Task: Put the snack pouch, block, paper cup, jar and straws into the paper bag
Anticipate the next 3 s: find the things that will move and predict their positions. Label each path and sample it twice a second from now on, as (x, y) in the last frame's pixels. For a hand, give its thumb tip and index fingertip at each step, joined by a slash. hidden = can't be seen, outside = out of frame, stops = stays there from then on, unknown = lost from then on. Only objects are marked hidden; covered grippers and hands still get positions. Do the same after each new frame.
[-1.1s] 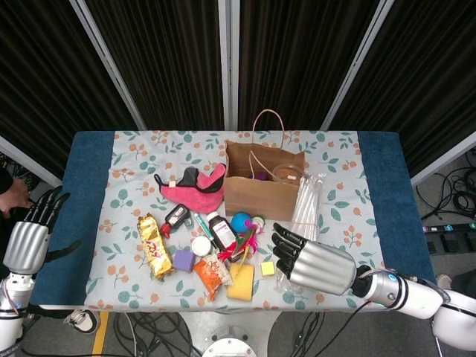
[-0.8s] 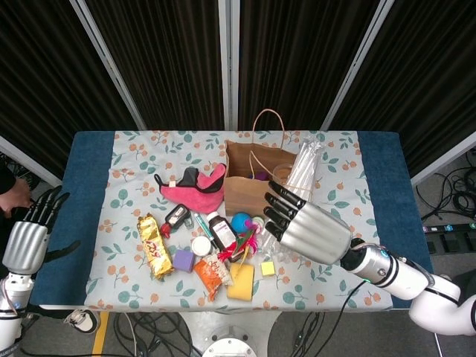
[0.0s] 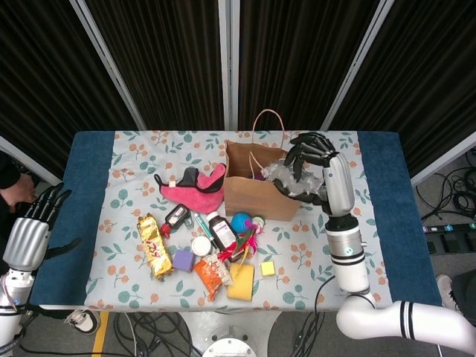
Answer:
clear plastic pack of white straws: (291, 178) (299, 174) (296, 164) (288, 158) (280, 158) (275, 159) (276, 159)
right robot hand: (275, 181)/(286, 164) (290, 172)/(303, 151) (284, 159)/(299, 134) (276, 155)/(290, 131) (270, 163)/(289, 118) (294, 183)/(328, 116) (324, 209)/(354, 141)

